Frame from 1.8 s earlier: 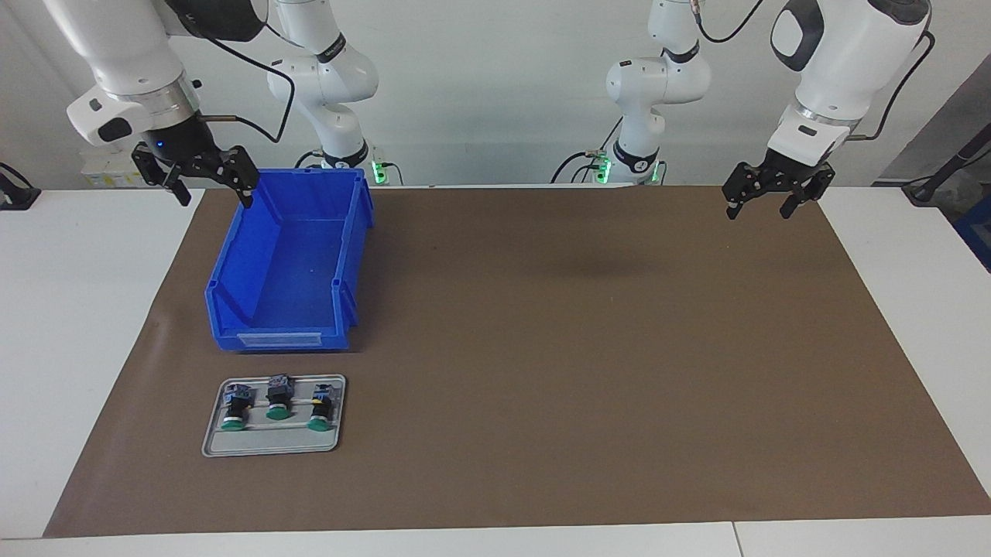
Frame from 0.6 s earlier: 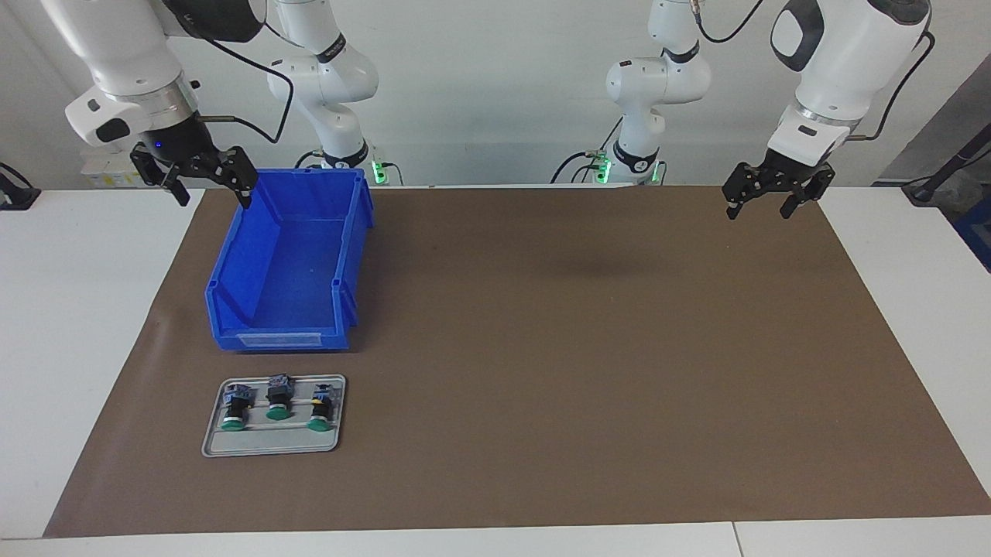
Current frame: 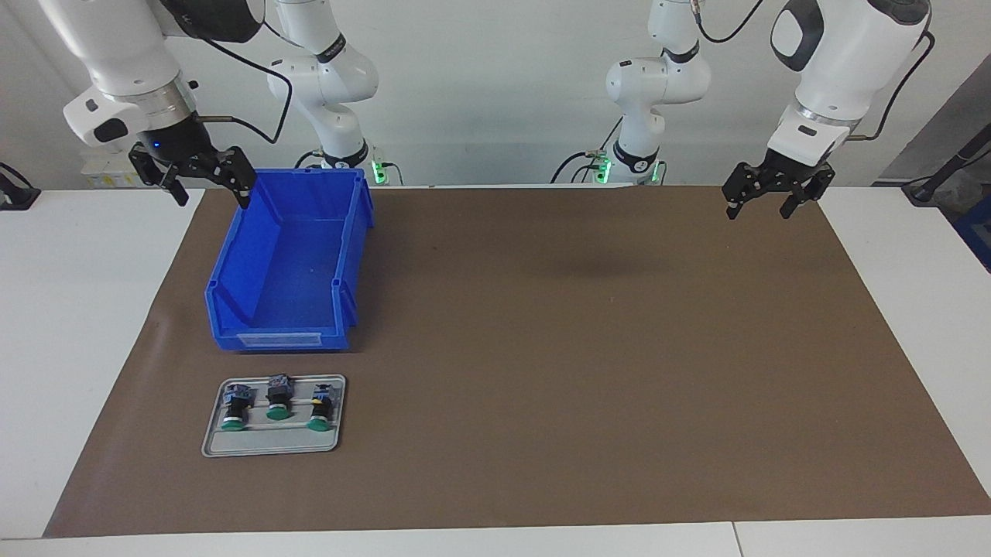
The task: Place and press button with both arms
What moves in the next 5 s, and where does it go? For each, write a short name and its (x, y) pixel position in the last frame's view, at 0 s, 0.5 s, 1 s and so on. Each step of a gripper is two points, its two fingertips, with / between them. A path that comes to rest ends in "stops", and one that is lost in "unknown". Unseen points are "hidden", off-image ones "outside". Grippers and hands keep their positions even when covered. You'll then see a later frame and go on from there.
green push button: (279, 396) (279, 396) (279, 396) (279, 396) (279, 396) (279, 396) (279, 396) (276, 400) (267, 399) (273, 378) (356, 338)
robot's right gripper: (187, 202)/(244, 205) (188, 202)/(245, 205) (186, 214)/(243, 217) (197, 268)/(254, 269) (214, 345)/(267, 342) (239, 389)/(289, 381) (252, 395)/(297, 386) (271, 398)/(294, 394) (257, 402)/(280, 400) (261, 364)/(280, 373) (370, 325)/(377, 343)

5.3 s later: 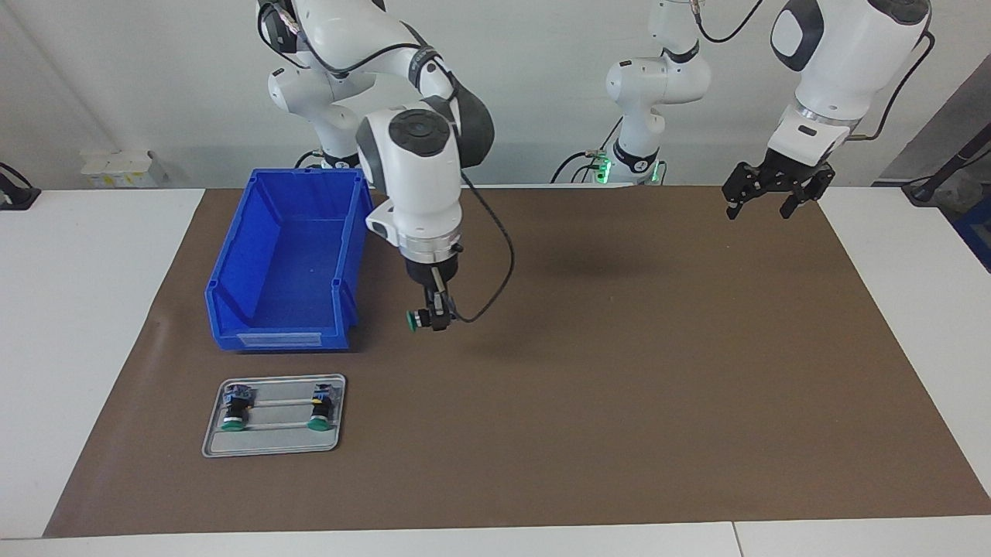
green push button: (427, 319) (525, 313) (547, 308) stops
robot's right gripper: (435, 310)/(438, 328) (527, 308)/(527, 324) (550, 305)/(550, 320) (551, 302)/(553, 317) (539, 276)/(546, 307) (446, 259)/(463, 291) (296, 260)/(333, 285) (212, 230)/(264, 244) (199, 214)/(254, 225) (199, 213)/(255, 224) (202, 207)/(258, 215)

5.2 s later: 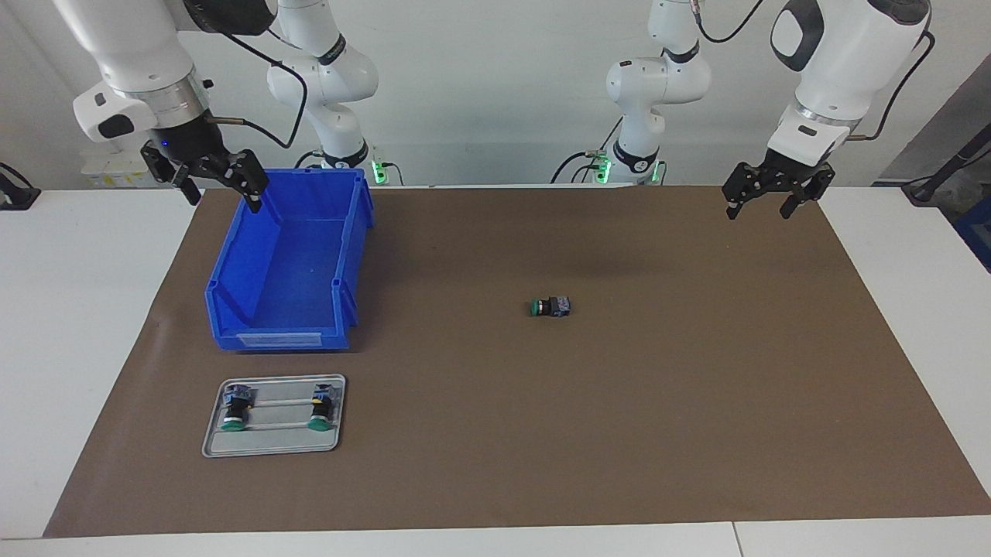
robot's left gripper: (731, 216)/(781, 215) (731, 216)/(781, 215) (731, 216)/(781, 215) (731, 216)/(781, 215) (731, 216)/(781, 215) (731, 216)/(781, 215) (725, 216)/(776, 216) (628, 200)/(674, 224) (541, 198)/(566, 226) (533, 235)/(549, 261) (539, 268)/(552, 295)

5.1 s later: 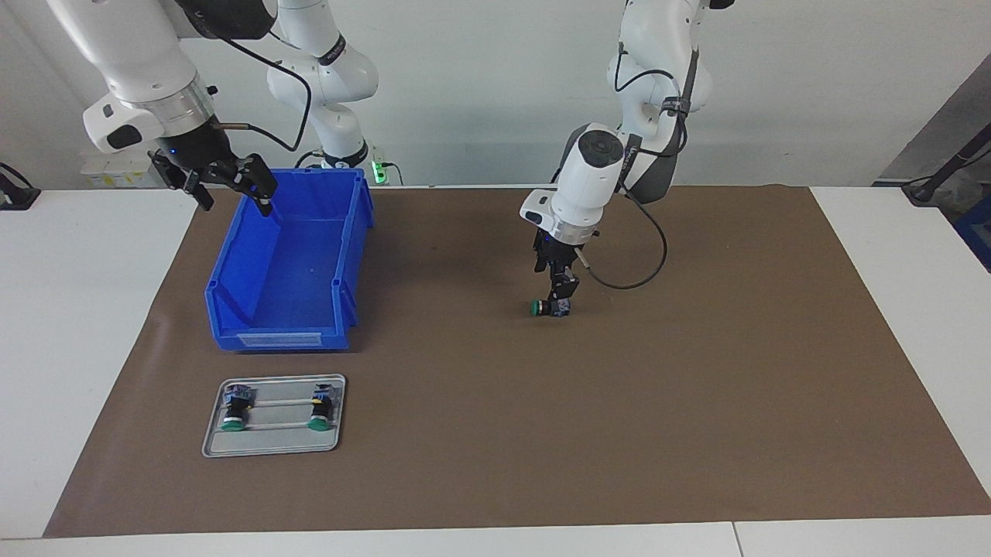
green push button: (550, 306) (551, 308) (550, 308) (549, 309) (553, 310) (587, 313) (621, 316) (625, 309) (599, 294) (570, 279) (554, 267)
robot's left gripper: (538, 272)/(551, 299) (534, 288)/(547, 315) (532, 295)/(545, 323) (532, 302)/(539, 322) (533, 308)/(538, 323) (565, 328)/(575, 343) (596, 325)/(607, 342) (614, 304)/(623, 322) (587, 286)/(595, 304) (557, 270)/(563, 288) (542, 259)/(547, 276)

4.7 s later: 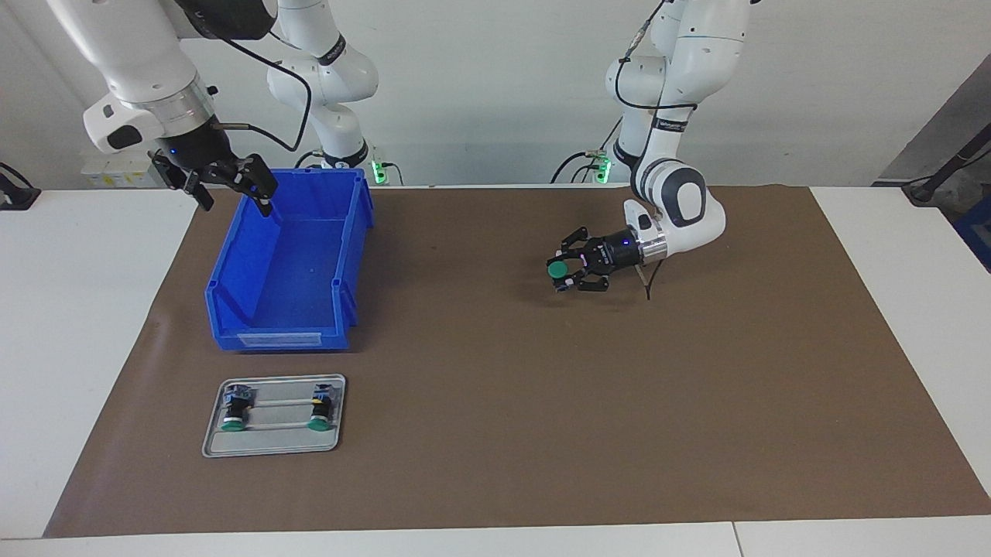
robot's left gripper: (547, 267)/(554, 284) (539, 253)/(544, 270) (538, 251)/(543, 267) (537, 255)/(541, 271) (535, 252)/(538, 268) (534, 249)/(537, 264) (534, 248)/(537, 263) (536, 236)/(544, 269) (536, 236)/(543, 268) (536, 221)/(541, 256) (545, 227)/(549, 270)

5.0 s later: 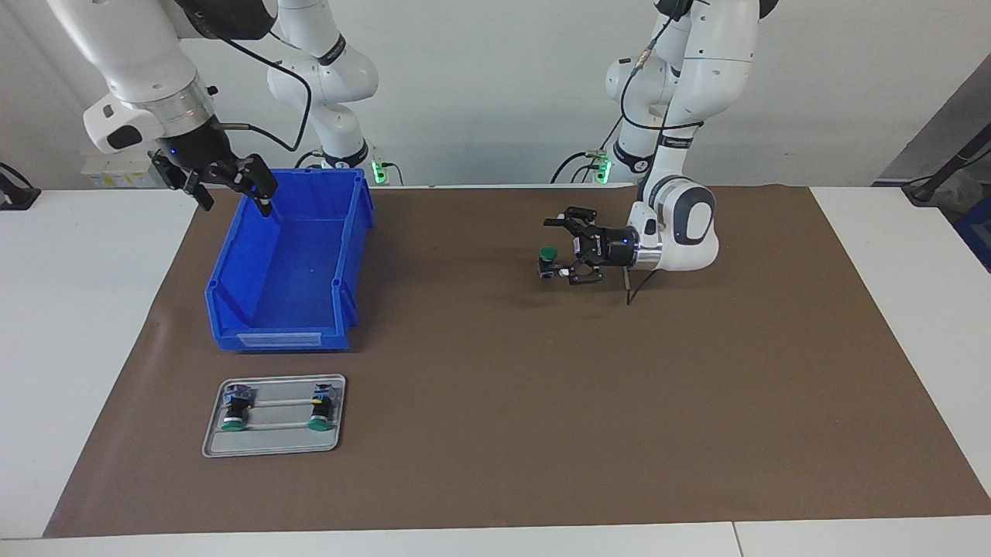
robot's left gripper: (544, 225)/(547, 267) (547, 268)/(560, 312) (616, 299)/(644, 340) (772, 270)/(825, 299) (775, 210)/(831, 221) (721, 204)/(779, 204) (737, 208)/(792, 206) (720, 216)/(773, 216) (731, 227)/(786, 228) (734, 228)/(790, 229) (728, 220)/(782, 221)

